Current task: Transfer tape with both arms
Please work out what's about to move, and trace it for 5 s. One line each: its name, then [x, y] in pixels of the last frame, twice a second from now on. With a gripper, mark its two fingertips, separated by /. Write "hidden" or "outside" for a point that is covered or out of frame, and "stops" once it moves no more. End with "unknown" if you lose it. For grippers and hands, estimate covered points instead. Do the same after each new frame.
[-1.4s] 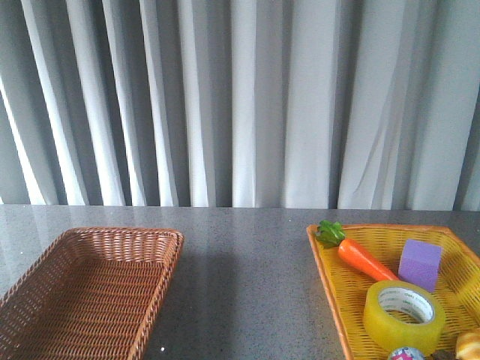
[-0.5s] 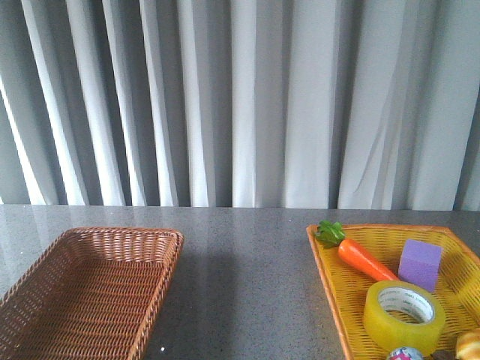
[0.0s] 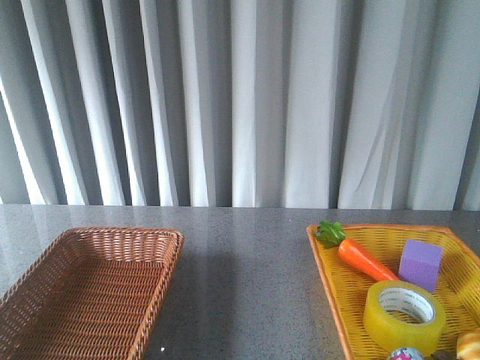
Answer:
yellow tape roll: [404, 318] [404, 318] [404, 318] [404, 318] [404, 318] [404, 318] [404, 318] [404, 318] [393, 280] [321, 272] [251, 297]
robot's left gripper: outside outside outside outside outside outside/[11, 234] outside/[11, 234] outside/[11, 234] outside/[11, 234] outside/[11, 234] outside/[10, 239]
robot's right gripper: outside outside outside outside [478, 198]/outside [411, 275]/[462, 270] [422, 302]/[466, 304] [420, 311]/[449, 312] [423, 304]/[435, 304] [316, 211]/[327, 209] [269, 297]/[279, 293]

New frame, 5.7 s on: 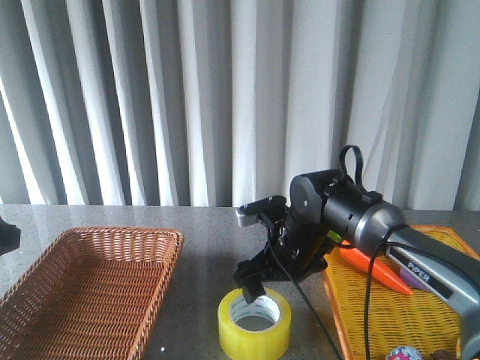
yellow tape roll: [254, 324] [254, 324] [254, 324] [254, 324] [254, 324] [254, 324] [254, 323] [246, 296] [178, 286] [109, 275] [95, 293]
robot's left gripper: outside/[10, 239] outside/[31, 238] [66, 238]/[103, 241] [187, 188]/[219, 196] [218, 271]/[247, 281] [215, 304]/[243, 314] [229, 317]/[243, 320] [232, 268]/[242, 270] [130, 171]/[142, 172] [69, 242]/[81, 242] [70, 294]/[82, 295]
robot's right gripper: [254, 295]/[289, 282] [343, 159]/[377, 153] outside outside stops

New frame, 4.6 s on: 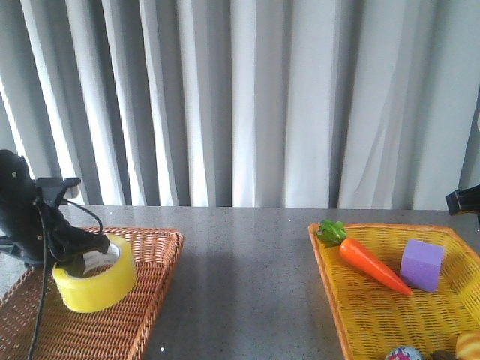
yellow tape roll: [95, 273] [95, 298] [95, 306] stops
robot's left gripper: [72, 265]/[84, 265] [70, 296]/[82, 297] [66, 301]/[89, 302] [40, 123]/[68, 120] outside outside outside outside outside stops

